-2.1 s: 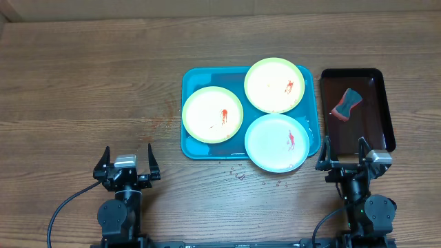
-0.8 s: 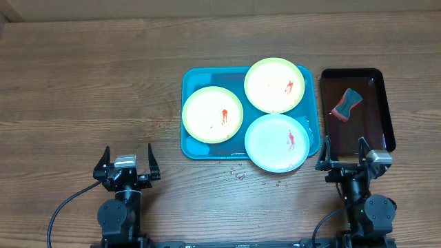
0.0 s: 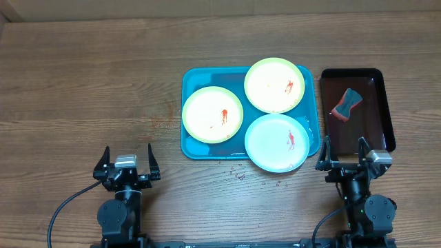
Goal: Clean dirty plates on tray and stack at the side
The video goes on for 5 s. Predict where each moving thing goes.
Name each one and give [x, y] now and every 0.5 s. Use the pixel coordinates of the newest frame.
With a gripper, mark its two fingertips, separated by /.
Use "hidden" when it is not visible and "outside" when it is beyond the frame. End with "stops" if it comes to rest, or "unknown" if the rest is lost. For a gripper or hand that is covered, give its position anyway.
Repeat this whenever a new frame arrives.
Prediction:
robot's left gripper: [109, 148]/[148, 145] [113, 147]/[151, 146] [111, 146]/[150, 145] [108, 140]/[148, 139] [110, 122]/[151, 125] [113, 109]/[153, 114] [132, 102]/[169, 109] [168, 102]/[197, 106] [170, 129]/[184, 123] [176, 128]/[186, 123] [184, 128]/[194, 123]
robot's right gripper: [326, 137]/[359, 139] [323, 138]/[356, 138] [320, 139]/[353, 137] [323, 138]/[356, 136] [328, 137]/[364, 133] [326, 123]/[362, 119] [321, 95]/[357, 100] [309, 79]/[342, 88] stops

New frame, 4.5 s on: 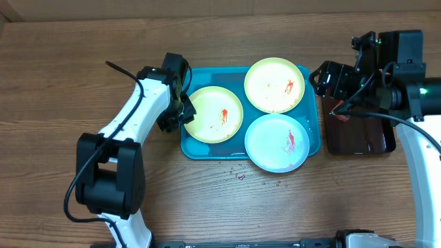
yellow plate: [212, 114] [212, 114] [212, 114] [214, 114] [219, 112] [223, 111] [225, 110] [226, 111] [217, 110] stops
robot's left gripper: [176, 128]/[186, 123] [184, 128]/[194, 123] [183, 129]/[194, 124] [185, 133]/[196, 128] [199, 129]/[206, 127] [191, 107]/[204, 106] [191, 107]/[199, 108] [198, 110]/[198, 110] [189, 114]/[189, 114] stops
robot's right gripper: [310, 79]/[341, 88] [310, 79]/[341, 88] [310, 79]/[342, 88] [311, 81]/[342, 90] [311, 81]/[342, 90] [311, 81]/[342, 90] [311, 81]/[342, 90] [311, 81]/[342, 90] [329, 86]/[342, 94] [348, 96]/[360, 106] [343, 104]/[352, 109]

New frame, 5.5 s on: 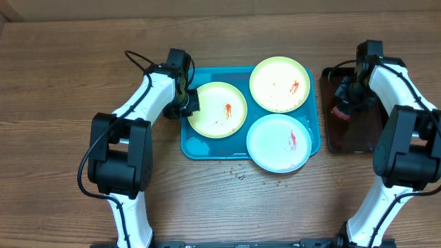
red and dark green sponge: [346, 104] [347, 107] [354, 82] [285, 77] [244, 96] [241, 106] [236, 115] [217, 121] [230, 108] [226, 106] [217, 109]
robot's right gripper: [344, 102]/[350, 105] [347, 110]/[347, 110] [350, 83]/[350, 83] [274, 77]/[274, 77] [246, 103]/[246, 103] [242, 107]/[242, 107] [236, 117]/[236, 117] [214, 124]/[214, 124] [241, 103]/[241, 103] [223, 106]/[223, 106] [225, 123]/[225, 123]

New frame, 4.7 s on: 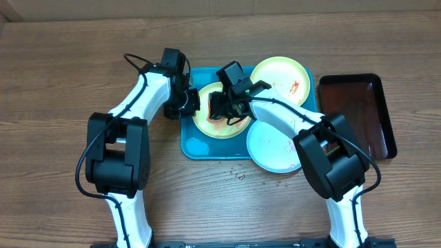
red and dark green sponge: [218, 109] [217, 110] [216, 111] [227, 113] [230, 107] [220, 102] [238, 99] [225, 116] [220, 105] [236, 105] [243, 105]
robot's right gripper: [215, 111]/[215, 111] [238, 114]/[238, 114] [228, 104]/[228, 104] [221, 128]/[221, 128] [233, 106]/[233, 106] [212, 107]/[212, 107] [241, 103]/[241, 103] [223, 119]/[223, 119] [224, 105]/[224, 105] [247, 108]/[247, 108] [247, 108]/[247, 108]

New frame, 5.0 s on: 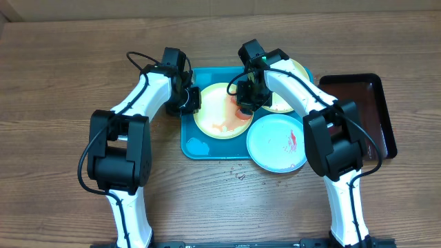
yellow plate: [223, 111] [221, 110] [203, 90] [201, 77] [200, 68] [200, 65] [191, 71] [176, 83] [150, 92] [145, 101] [147, 103]
red and dark green sponge: [243, 105] [238, 104] [284, 57] [305, 57] [311, 56] stops
robot's left gripper: [196, 111]/[196, 111] [191, 106]/[191, 106] [174, 87]/[174, 87] [183, 79]/[183, 79] [181, 60]/[181, 60] [183, 58]/[183, 58] [195, 78]/[196, 78] [155, 90]/[155, 90] [117, 103]/[117, 102] [117, 118]/[117, 117] [126, 120]/[140, 113]
robot's right gripper: [247, 108]/[247, 108] [237, 103]/[237, 103] [286, 61]/[286, 61] [313, 58]/[314, 58] stops

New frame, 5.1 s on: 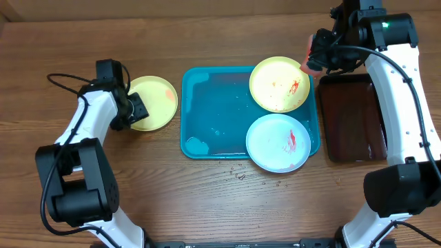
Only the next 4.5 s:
yellow plate: [279, 85] [279, 85] [279, 85] [279, 85] [279, 85] [279, 87] [242, 88] [228, 90] [231, 94] [233, 97]
red and dark green sponge: [311, 56] [311, 57] [312, 58] [312, 59] [312, 59] [312, 59] [304, 60] [290, 70] [270, 84] [251, 99]
robot's left gripper: [128, 123]/[143, 115] [165, 88]/[184, 85] [228, 66]/[247, 65] [246, 77]/[263, 77] [246, 83]/[253, 83] [250, 83]/[250, 83] [214, 85]/[214, 85] [201, 101]/[202, 101] [205, 103]/[206, 103] [205, 103]/[205, 103]
robot's right gripper: [314, 59]/[314, 59] [314, 60]/[314, 60] [314, 61]/[314, 61] [314, 62]/[314, 62] [314, 62]/[314, 62] [314, 62]/[314, 62] [313, 59]/[313, 59] [271, 74]/[272, 74] [256, 92]/[256, 92] [252, 101]/[252, 101]

